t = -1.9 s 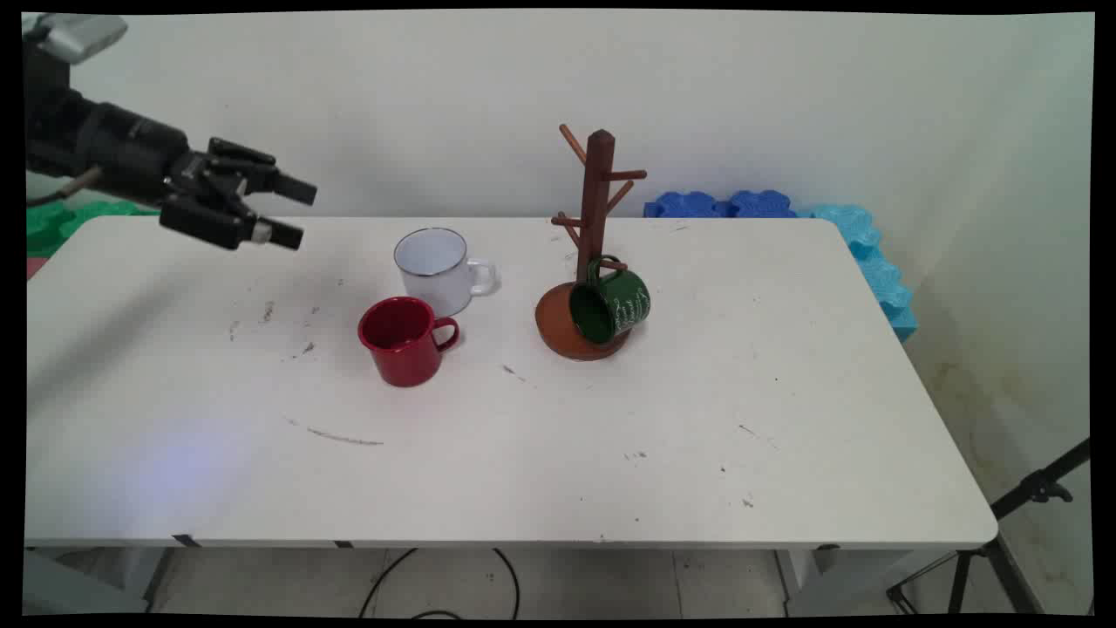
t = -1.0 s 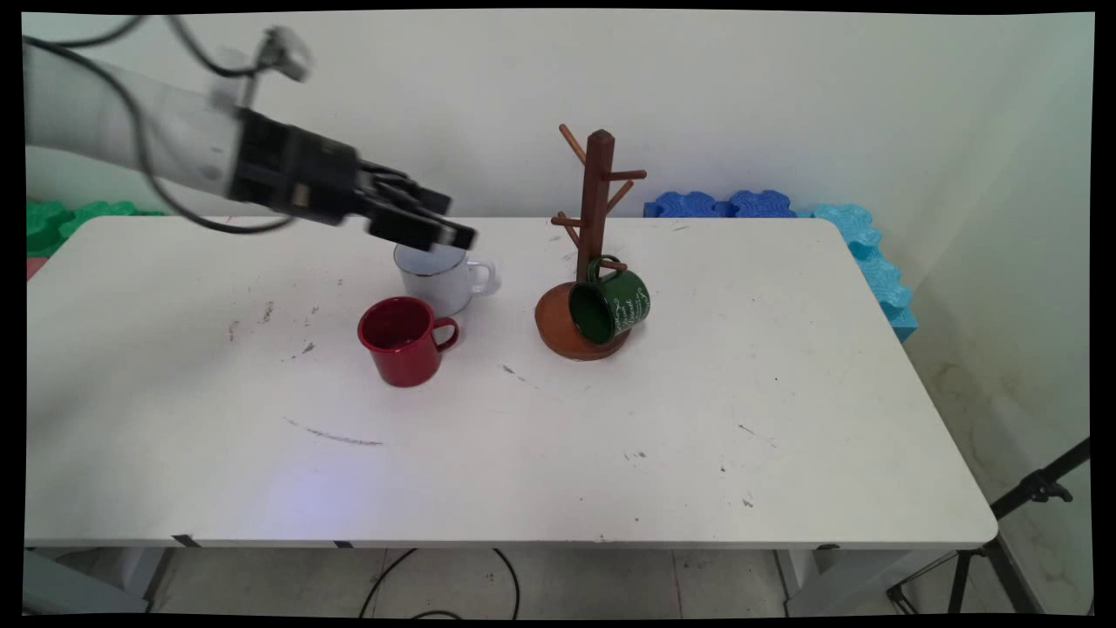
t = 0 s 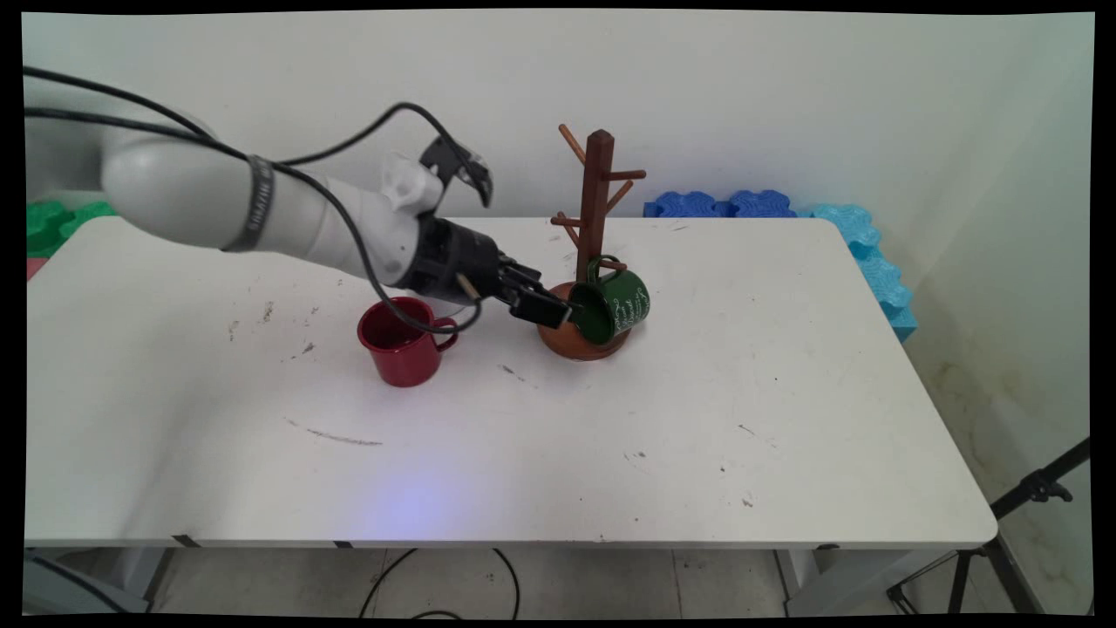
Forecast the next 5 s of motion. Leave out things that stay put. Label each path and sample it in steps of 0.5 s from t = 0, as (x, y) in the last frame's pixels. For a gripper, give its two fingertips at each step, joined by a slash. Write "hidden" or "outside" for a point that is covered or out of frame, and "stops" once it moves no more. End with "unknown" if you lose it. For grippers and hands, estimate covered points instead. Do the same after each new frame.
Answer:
black robot gripper: (581, 318)/(539, 276) (597, 324)/(554, 285) (605, 308)/(563, 275) (616, 314)/(576, 285) (628, 319)/(588, 289) (640, 323)/(599, 293) (649, 324)/(607, 296) (656, 323)/(614, 298) (649, 318)/(623, 306) (634, 316)/(624, 310) (638, 322)/(629, 315)

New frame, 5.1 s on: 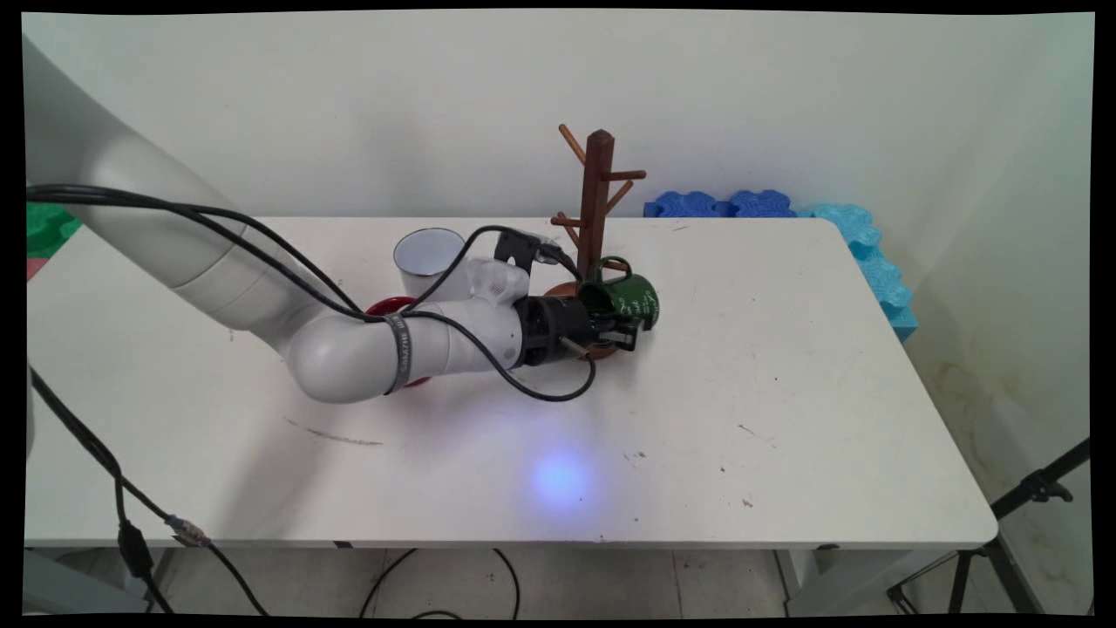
green mug with white lettering: (619, 302) (630, 302) (636, 301) (609, 298) (583, 296) (555, 316) (528, 345) (472, 358) (403, 359) (388, 382) (401, 396)
black robot gripper: (638, 323)/(630, 316) (649, 323)/(641, 316) (655, 323)/(647, 316) (627, 322)/(618, 315) (599, 321)/(590, 314) (565, 345)/(557, 337) (528, 379)/(521, 368) (461, 394)/(457, 382) (385, 396)/(384, 384) (366, 421)/(366, 408) (382, 433)/(382, 421)

